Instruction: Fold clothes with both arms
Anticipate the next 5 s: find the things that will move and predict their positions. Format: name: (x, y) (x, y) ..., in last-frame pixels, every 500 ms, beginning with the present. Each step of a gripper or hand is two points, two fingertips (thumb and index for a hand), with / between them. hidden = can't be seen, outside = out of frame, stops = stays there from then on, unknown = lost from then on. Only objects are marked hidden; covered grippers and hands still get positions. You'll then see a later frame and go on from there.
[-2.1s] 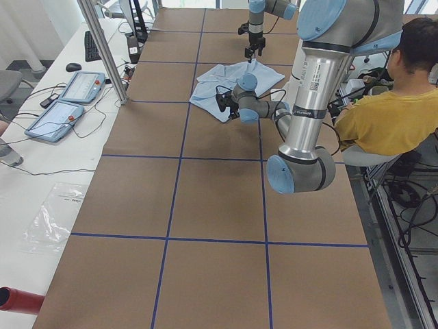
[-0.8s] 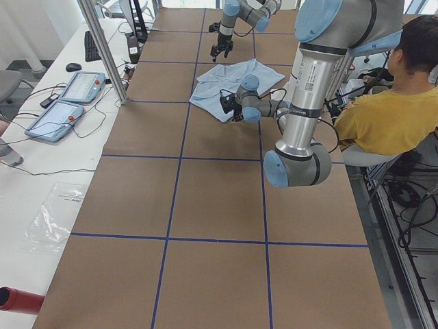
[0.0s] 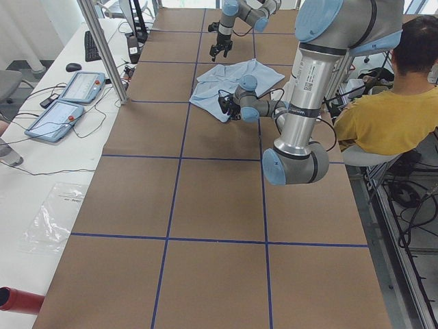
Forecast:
light blue shirt: (233, 88) (225, 92) (216, 96) (199, 103) stops
robot's left gripper: (227, 116)/(227, 116) (199, 113)/(199, 113) (160, 108)/(160, 108) (151, 108)/(150, 101) (159, 110)/(158, 100) (167, 122)/(167, 112) (170, 126)/(170, 116) (172, 128)/(171, 117) stops
robot's right gripper: (214, 61)/(224, 57) (214, 62)/(224, 57) (215, 62)/(225, 57) (217, 66)/(227, 61) (221, 77)/(227, 70) (230, 91)/(229, 82) (233, 98)/(227, 89) (236, 99)/(229, 89) (239, 100)/(232, 90) (239, 100)/(232, 90) (240, 97)/(232, 86)

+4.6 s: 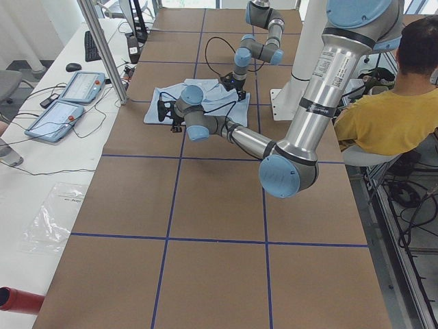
robot's left gripper: (172, 130)/(172, 119) (172, 130)/(172, 119) (173, 129)/(172, 118) (173, 129)/(172, 118) (175, 128)/(174, 117) (176, 125)/(175, 114) (176, 125)/(176, 113) (177, 125)/(177, 114) (178, 123)/(177, 112) stops
robot's right gripper: (239, 100)/(232, 89) (239, 95)/(232, 84) (236, 86)/(229, 76) (234, 75)/(227, 65) (225, 84)/(219, 73) (221, 91)/(216, 80) (218, 92)/(213, 81) (212, 81)/(207, 71) (217, 80)/(217, 71) (226, 87)/(236, 82) (234, 89)/(246, 87)

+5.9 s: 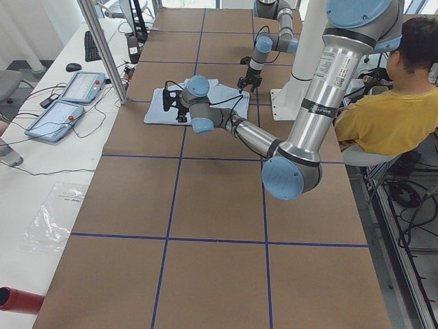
robot's left gripper: (178, 119)/(177, 108) (178, 119)/(177, 108) (178, 118)/(177, 107) (178, 118)/(177, 107) (178, 118)/(177, 107) (191, 119)/(189, 108) (227, 113)/(223, 104) (243, 122)/(239, 113) (246, 123)/(242, 115) stops
robot's right gripper: (240, 93)/(251, 92) (240, 93)/(250, 92) (239, 94)/(250, 93) (240, 96)/(248, 95) (241, 96)/(242, 96) (240, 92)/(240, 92) (240, 88)/(241, 88) stops

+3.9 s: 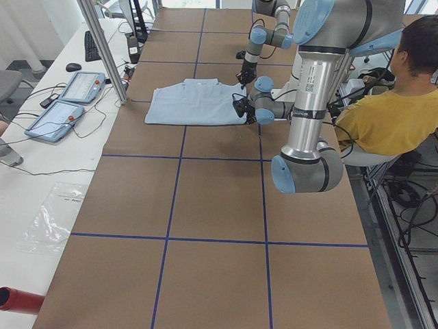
person's hand: outside outside outside outside outside outside outside (352, 95)/(348, 92) (354, 93)/(350, 90) (356, 91)/(352, 87) (358, 88)/(354, 84)
robot's left gripper: (246, 123)/(241, 115) (247, 123)/(243, 116) (247, 123)/(244, 117) (246, 120)/(246, 120) (247, 111)/(247, 111) (253, 87)/(253, 87) (233, 86)/(233, 86) (199, 92)/(199, 92) (183, 109)/(183, 109) (174, 113)/(174, 113) (169, 114)/(169, 114)
robot's right gripper: (242, 89)/(243, 89) (243, 89)/(243, 89) (243, 89)/(243, 89) (243, 89)/(243, 89) (244, 88)/(245, 88) (248, 75)/(248, 75) (230, 69)/(230, 69) (201, 77)/(201, 77) (185, 86)/(185, 86) (181, 86)/(181, 86) (178, 87)/(178, 87)

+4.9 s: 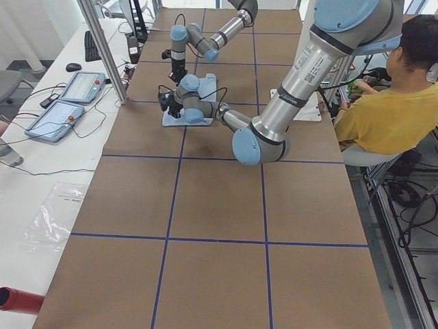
person's hand: (357, 88)/(354, 84) (361, 88)/(358, 84) (365, 87)/(361, 83) (367, 89)/(363, 86) (365, 94)/(362, 91) outside outside outside (351, 87)/(346, 84) (354, 84)/(350, 80) (356, 84)/(352, 79)
robot's left gripper: (169, 114)/(169, 114) (166, 117)/(165, 115) (162, 122)/(159, 111) (162, 130)/(163, 118) (154, 152)/(160, 140) (155, 187)/(164, 173) (160, 213)/(172, 195) (170, 201)/(181, 182) (176, 208)/(187, 188) (173, 203)/(185, 184) (172, 200)/(184, 181)
robot's right gripper: (178, 87)/(178, 87) (174, 89)/(177, 88) (165, 82)/(175, 77) (170, 69)/(178, 63) (183, 46)/(188, 41) (195, 24)/(197, 19) (205, 10)/(206, 5) stops

